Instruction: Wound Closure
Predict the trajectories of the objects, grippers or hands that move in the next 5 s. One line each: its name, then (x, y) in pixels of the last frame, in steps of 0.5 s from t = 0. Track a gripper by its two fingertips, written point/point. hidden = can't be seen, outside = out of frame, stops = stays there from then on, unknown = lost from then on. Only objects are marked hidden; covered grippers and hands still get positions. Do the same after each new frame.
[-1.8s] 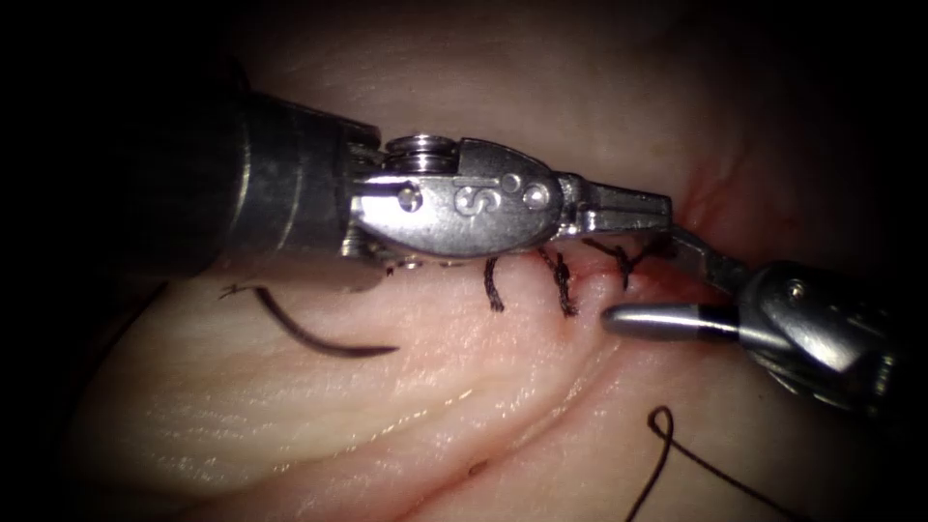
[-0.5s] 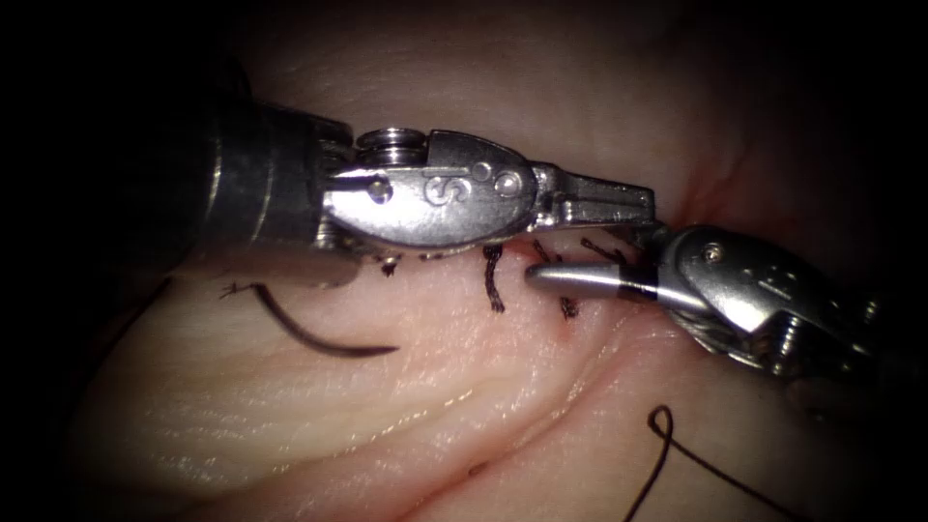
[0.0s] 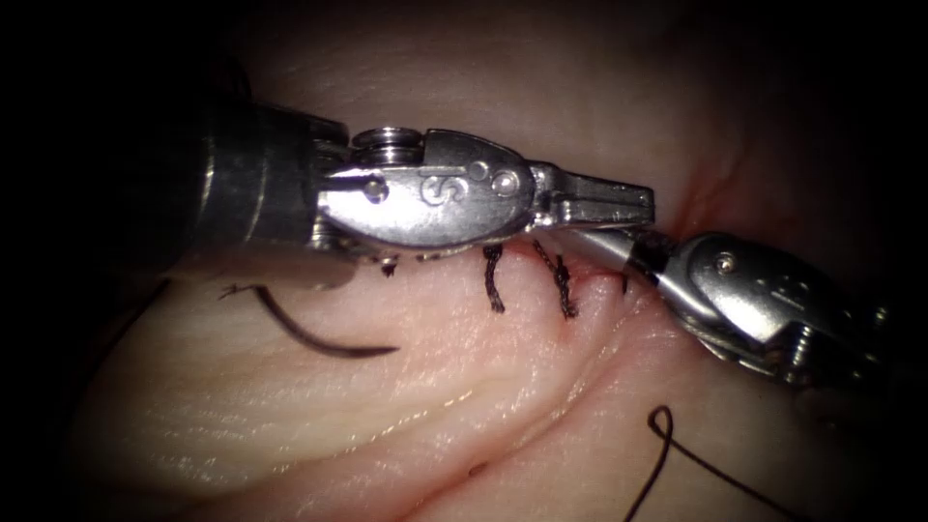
curved metal suture needle: (276, 270) (276, 270) (276, 270) (276, 270) (274, 270) (267, 271) (262, 267) (257, 262) (260, 264) (261, 265) (367, 242)
black suture thread: (667, 442) (667, 442) (667, 442) (667, 442) (667, 441) (668, 434) (661, 434) (654, 435) (657, 436) (660, 438) (550, 359)
left gripper: (652, 194)/(652, 218) (610, 155)/(612, 178) (637, 202)/(637, 226) (618, 212)/(617, 253) (570, 209)/(568, 275) (593, 274)/(587, 335) (525, 238)/(522, 302) (457, 202)/(457, 270) (374, 251)/(368, 331) (336, 302)/(326, 355) (433, 296)/(421, 343)
right gripper: (558, 212)/(542, 231) (697, 158)/(654, 261) (754, 208)/(727, 315) (664, 240)/(640, 337) (753, 268)/(730, 360) (784, 290)/(770, 371) outside outside outside outside outside

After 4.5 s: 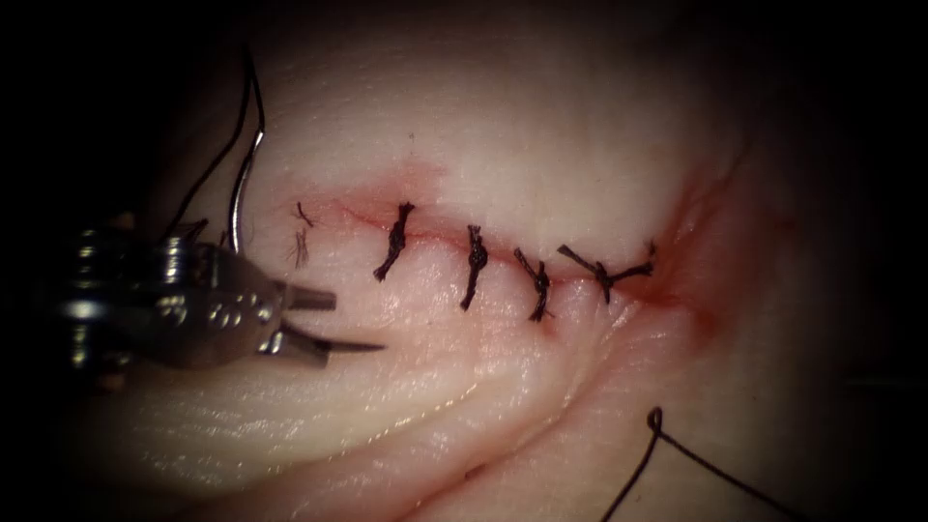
curved metal suture needle: (261, 265) (367, 242) (473, 218) (579, 194) (573, 232) (577, 244) (579, 244) (779, 258) (791, 230) (737, 232) (684, 228)
black suture thread: (660, 438) (550, 359) (440, 279) (331, 200) (362, 194) (364, 199) (368, 199) (486, 284) (519, 264) (510, 347) (527, 334)
left gripper: (336, 302)/(326, 355) (433, 296)/(421, 343) (529, 290)/(516, 331) (625, 284)/(610, 319) (610, 335)/(596, 365) (616, 347)/(600, 377) (624, 329)/(586, 384) (686, 284)/(668, 336) (660, 284)/(657, 298) (617, 292)/(613, 306) (589, 297)/(586, 312)
right gripper: outside outside outside (702, 231)/(709, 278) (579, 162)/(605, 232) (526, 158)/(557, 225) (521, 178)/(531, 202) (777, 148)/(776, 173) (801, 137)/(795, 154) (741, 138)/(732, 165) (689, 139)/(677, 167)

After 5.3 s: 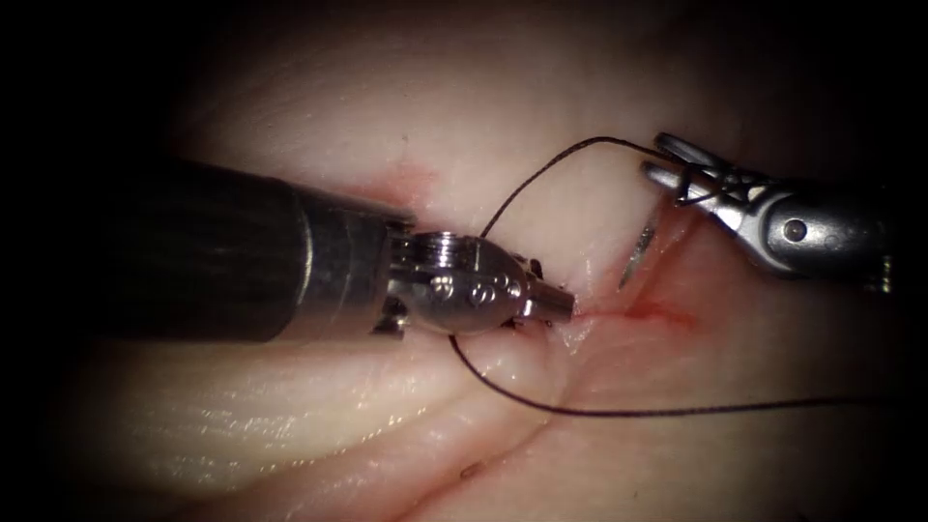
curved metal suture needle: (652, 225) (650, 244) (650, 258) (647, 265) (606, 297) (590, 323) (660, 286) (637, 271) (635, 253) (635, 241) (639, 225)
black suture thread: (536, 326) (550, 317) (561, 312) (573, 313) (576, 330) (577, 348) (580, 347) (573, 342) (589, 292) (597, 264) (603, 244)
left gripper: (573, 300)/(570, 315) (571, 306)/(567, 320) (569, 310)/(566, 323) (569, 311)/(566, 325) (565, 312)/(561, 327) (563, 312)/(558, 326) (606, 315)/(603, 329) (635, 341)/(631, 355) (605, 351)/(600, 364) (596, 358)/(592, 371) (593, 362)/(589, 376)
right gripper: (658, 139)/(644, 168) (650, 164)/(636, 193) (649, 178)/(634, 207) (649, 187)/(634, 212) (610, 230)/(595, 252) (596, 262)/(580, 284) (654, 228)/(638, 255) (628, 204)/(616, 232) (622, 186)/(612, 214) (613, 175)/(606, 199) (612, 175)/(609, 191)

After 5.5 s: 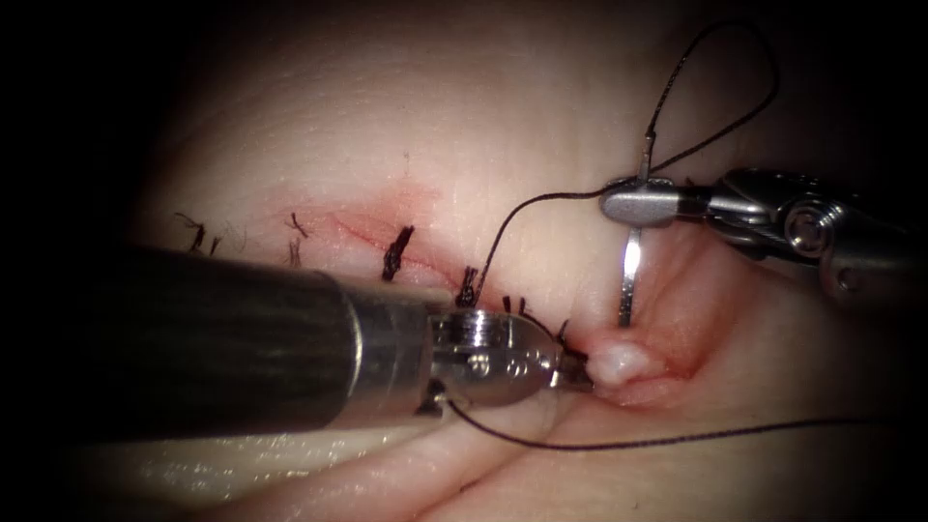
curved metal suture needle: (635, 244) (638, 293) (629, 316) (623, 308) (621, 302) (621, 298) (626, 299) (634, 302) (639, 304) (643, 305) (647, 307)
black suture thread: (606, 254) (612, 264) (606, 276) (598, 260) (594, 254) (594, 254) (600, 262) (606, 272) (611, 267) (614, 254) (617, 240)
left gripper: (596, 374)/(592, 387) (593, 383)/(590, 396) (594, 368)/(590, 381) (585, 353)/(581, 368) (580, 347)/(577, 362) (579, 347)/(576, 362) (586, 337)/(580, 361) (596, 324)/(586, 359) (616, 324)/(603, 365) (642, 331)/(627, 376) (668, 339)/(652, 387)
right gripper: (606, 191)/(602, 207) (603, 242)/(600, 254) (594, 293)/(592, 304) (604, 235)/(599, 285) (601, 203)/(591, 259) (589, 187)/(573, 229) (605, 189)/(589, 231) (626, 195)/(613, 241) (664, 199)/(657, 247) (712, 201)/(714, 250) (761, 204)/(772, 253)

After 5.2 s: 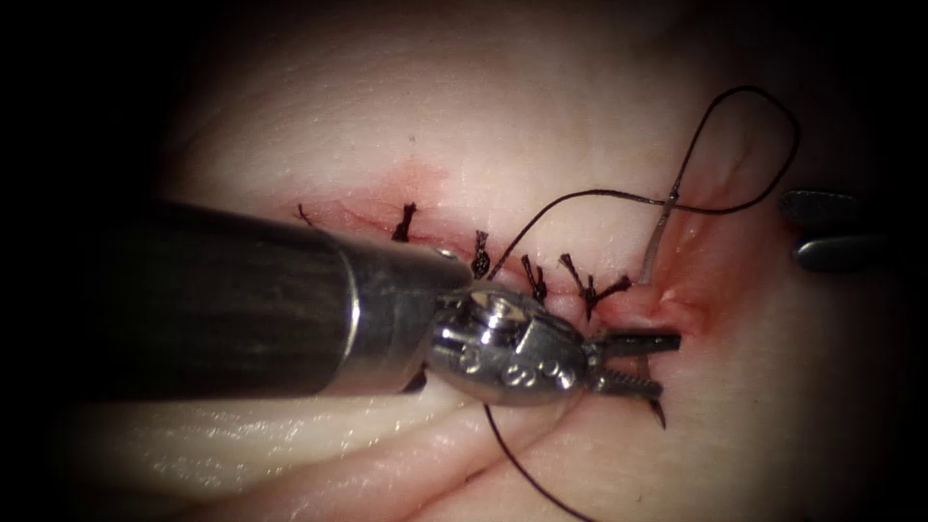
curved metal suture needle: (648, 307) (646, 300) (648, 300) (645, 285) (645, 315) (659, 383) (705, 380) (737, 163) (705, 315) (690, 360) (695, 354)
black suture thread: (618, 235) (618, 235) (620, 252) (613, 262) (612, 260) (613, 256) (586, 264) (541, 270) (600, 253) stops
left gripper: (679, 342)/(661, 391) (658, 352)/(627, 423) (682, 354)/(645, 435) (680, 336)/(660, 381) (689, 367)/(683, 393) (710, 432)/(708, 461) (755, 436)/(747, 465) (813, 231)/(801, 284) (753, 403)/(740, 441) (729, 445)/(719, 476) (711, 403)/(702, 476)
right gripper: (780, 204)/(795, 254) (772, 219)/(785, 268) (765, 222)/(777, 272) (766, 231)/(776, 280) (769, 250)/(774, 285) (770, 282)/(768, 296) (757, 328)/(755, 343) (761, 350)/(770, 379) (754, 297)/(788, 356) (687, 297)/(719, 350) (652, 289)/(676, 332)

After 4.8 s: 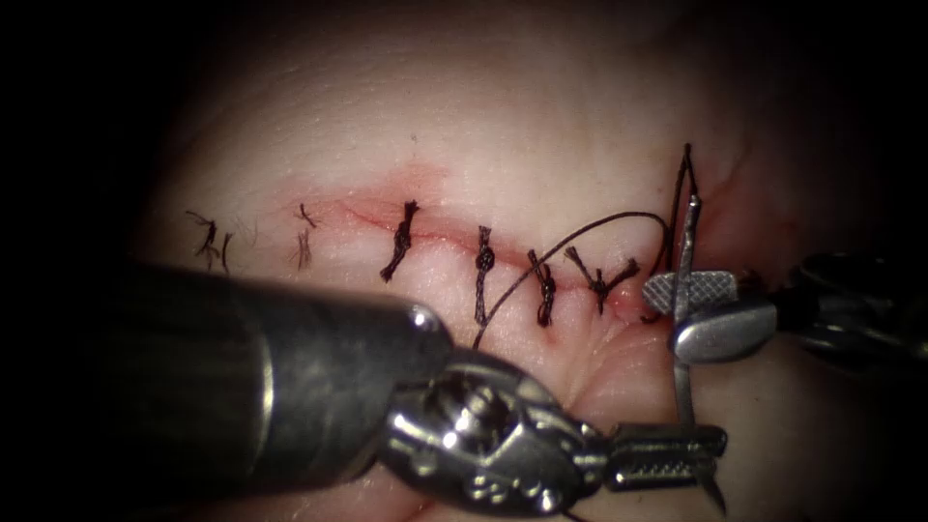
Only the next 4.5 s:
curved metal suture needle: (684, 357) (710, 349) (733, 329) (744, 307) (741, 313) (734, 318) (721, 273) (689, 277) (658, 281) (650, 278)
black suture thread: (599, 251) (605, 251) (612, 254) (611, 280) (600, 315) (597, 312) (589, 296) (585, 305) (581, 315) (584, 329)
left gripper: (725, 439)/(715, 470) (690, 349)/(682, 486) (659, 316)/(655, 445) (636, 336)/(633, 353) (637, 312)/(632, 323) (618, 297)/(624, 325) (610, 291)/(615, 331) (613, 301)/(605, 338) (616, 311)/(594, 345) (635, 311)/(621, 346)
right gripper: (644, 291)/(674, 344) (665, 284)/(680, 315) (692, 260)/(696, 278) (715, 230)/(715, 250) (712, 235)/(710, 255) (715, 228)/(712, 251) (715, 170)/(703, 196) (687, 179)/(674, 206) (659, 188)/(644, 216) (648, 191)/(634, 220)

